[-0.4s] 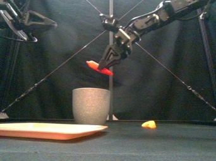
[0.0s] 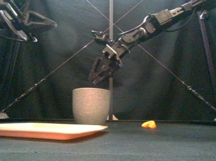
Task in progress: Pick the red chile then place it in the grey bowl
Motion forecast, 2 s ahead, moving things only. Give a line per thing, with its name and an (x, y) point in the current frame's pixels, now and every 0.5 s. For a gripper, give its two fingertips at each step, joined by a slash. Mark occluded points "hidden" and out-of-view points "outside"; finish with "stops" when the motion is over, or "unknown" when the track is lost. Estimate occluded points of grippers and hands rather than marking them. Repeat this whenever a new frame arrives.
right gripper: (94, 84)/(89, 81) (114, 46)/(113, 34) (159, 22)/(160, 21) (171, 20)/(171, 22) (171, 22)/(172, 23)

